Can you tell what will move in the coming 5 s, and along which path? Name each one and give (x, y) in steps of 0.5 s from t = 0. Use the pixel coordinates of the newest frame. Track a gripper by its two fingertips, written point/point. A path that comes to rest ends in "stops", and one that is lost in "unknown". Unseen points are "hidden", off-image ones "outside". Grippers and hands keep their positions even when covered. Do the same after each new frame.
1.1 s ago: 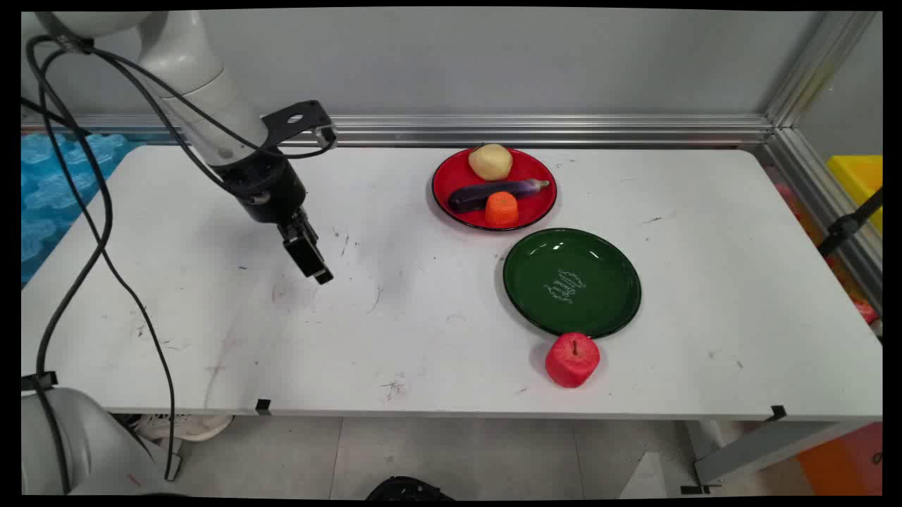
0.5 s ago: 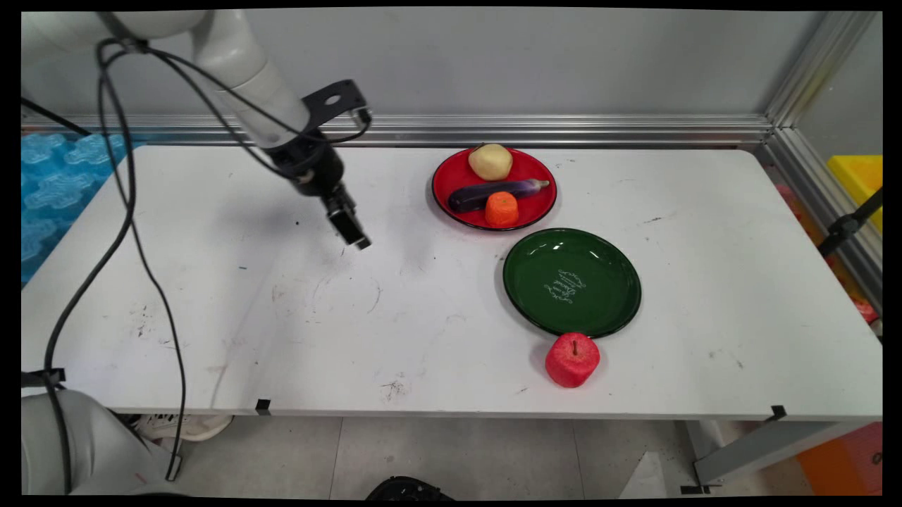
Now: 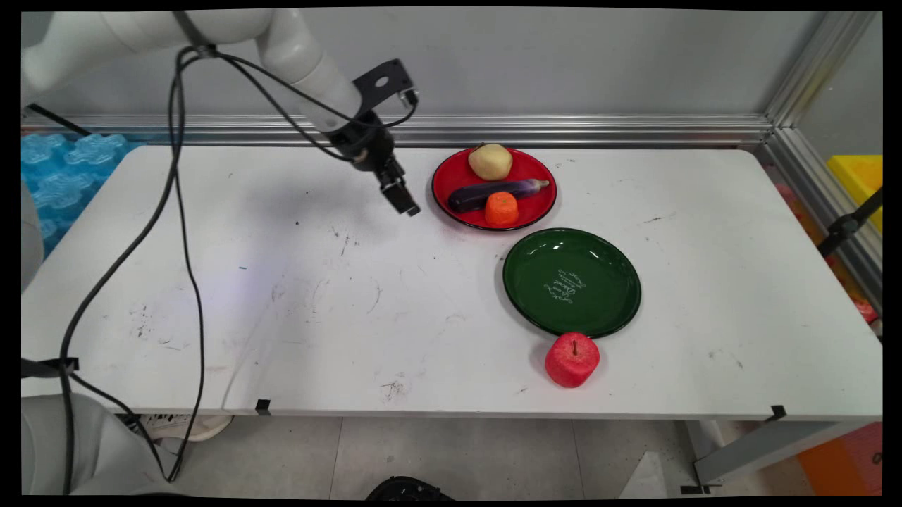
purple eggplant: (495, 193) (495, 193) (495, 193) (495, 193) (495, 193) (495, 193) (496, 193) (496, 191) (495, 187) (495, 183) (475, 195)
black robot gripper: (409, 215)/(419, 208) (436, 205)/(445, 196) (448, 211)/(455, 197) (456, 213)/(462, 196) (461, 214)/(465, 193) (465, 215)/(468, 193) (471, 209)/(471, 194) (470, 207)/(472, 193) (466, 202)/(470, 187) (462, 197)/(467, 182) (441, 209)/(447, 193)

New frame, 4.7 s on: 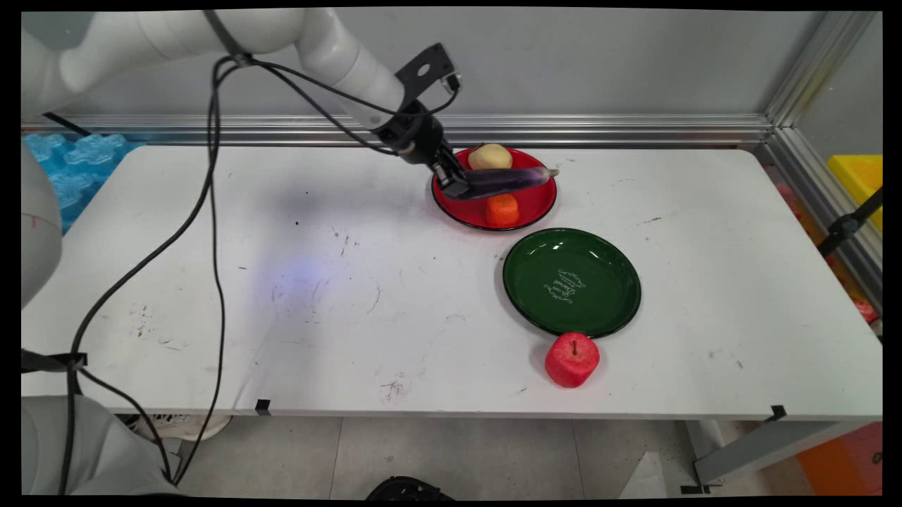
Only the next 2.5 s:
purple eggplant: (495, 182) (466, 202) (437, 222) (418, 236) stops
black robot gripper: (461, 196)/(467, 180) (431, 216)/(438, 199) (402, 236)/(409, 218) (383, 250)/(392, 231) (388, 251)/(395, 230) (390, 252)/(397, 230)

